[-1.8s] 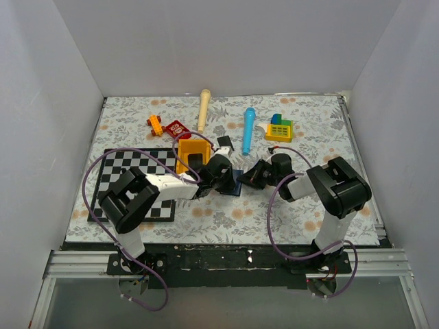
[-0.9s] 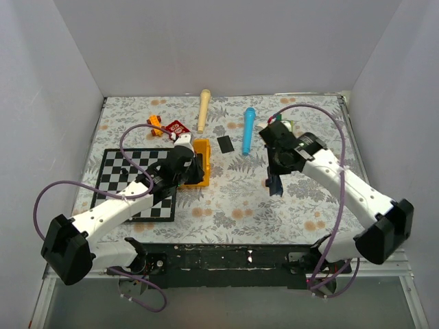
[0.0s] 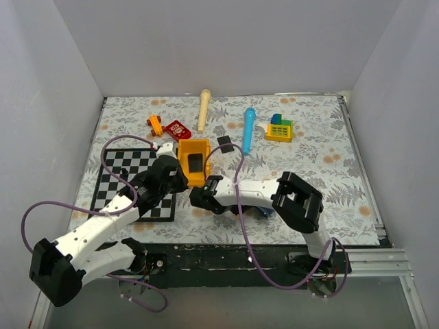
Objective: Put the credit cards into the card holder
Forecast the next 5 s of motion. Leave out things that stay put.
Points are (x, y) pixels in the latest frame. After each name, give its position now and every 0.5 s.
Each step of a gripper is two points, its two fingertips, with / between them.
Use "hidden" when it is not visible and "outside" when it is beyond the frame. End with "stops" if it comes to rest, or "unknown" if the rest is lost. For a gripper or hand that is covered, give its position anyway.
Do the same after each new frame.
navy blue card holder: (261, 206) (256, 210) (252, 212) (245, 212) (225, 215) (226, 215) (226, 216) (225, 217) (222, 217) stops
robot's left gripper: (186, 179)/(187, 179) (183, 182)/(184, 181) (214, 192)/(215, 192) (219, 198)/(220, 198) (221, 199)/(222, 199) (225, 201)/(225, 201) (225, 203)/(226, 203) (224, 203)/(225, 204) (224, 204)/(225, 204) (221, 203)/(222, 203) (208, 206)/(209, 206)
robot's right gripper: (254, 204)/(256, 201) (231, 217)/(238, 213) (273, 195)/(276, 194) (259, 210)/(261, 210) (233, 216)/(236, 216) (237, 213)/(242, 212) (240, 210)/(245, 210) (237, 209)/(240, 208) (237, 216)/(238, 216) (239, 219)/(243, 219) (234, 219)/(238, 220)

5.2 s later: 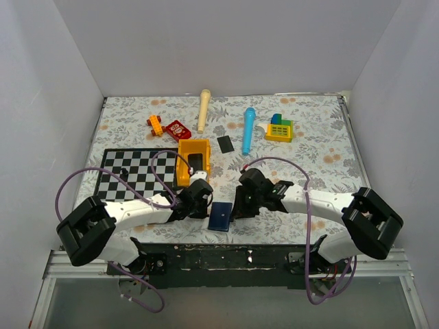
navy blue card holder: (220, 217) (220, 215) (222, 216) (222, 217) (222, 217) (222, 216) (227, 217) (229, 219) stops
robot's left gripper: (205, 212)/(206, 212) (210, 211)/(211, 211) (211, 211)/(212, 211) (211, 211)/(212, 211) (211, 211)/(212, 211) (211, 211)/(212, 211) (218, 203)/(219, 203) (230, 215)/(230, 215) (233, 217)/(234, 217) (230, 209)/(231, 209) (213, 218)/(214, 218)
robot's right gripper: (231, 216)/(235, 216) (226, 214)/(232, 215) (219, 215)/(228, 215) (215, 218)/(223, 218) (218, 215)/(227, 214) (233, 216)/(243, 214) (246, 223)/(256, 222) (246, 224)/(255, 223) (257, 222)/(264, 223) (262, 222)/(262, 222) (247, 219)/(247, 219)

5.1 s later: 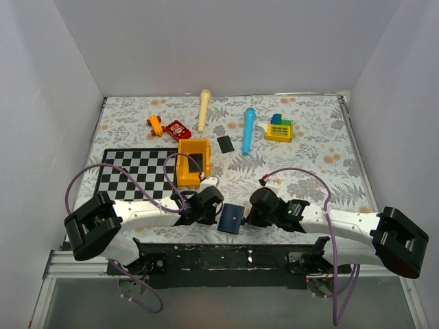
robot's left gripper: (213, 218)/(214, 218) (220, 227)/(220, 227) (220, 228)/(221, 228) (231, 211)/(232, 211) (228, 210)/(228, 210) (234, 213)/(235, 213) stops
robot's right gripper: (247, 219)/(247, 219) (248, 217)/(248, 217) (250, 216)/(250, 216) (246, 213)/(247, 213) (245, 212)/(247, 212) (242, 214)/(244, 214) (240, 216)/(241, 216) (237, 216)/(238, 216) (235, 217)/(236, 217) (235, 210)/(236, 210) (242, 212)/(244, 212)

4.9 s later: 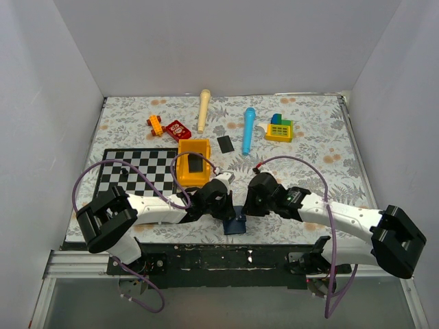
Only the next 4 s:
robot's left gripper: (235, 214)/(236, 214) (235, 214)/(236, 214) (235, 214)/(236, 214) (235, 214)/(235, 214) (235, 214)/(235, 214) (234, 214)/(235, 214) (232, 213)/(233, 213) (206, 180)/(220, 180) (162, 203)/(186, 195)
robot's right gripper: (242, 211)/(244, 211) (240, 215)/(242, 215) (238, 216)/(239, 216) (237, 216)/(239, 216) (237, 216)/(238, 216) (237, 217)/(238, 217) (238, 216)/(241, 216) (254, 189)/(268, 190) (277, 200)/(296, 204)

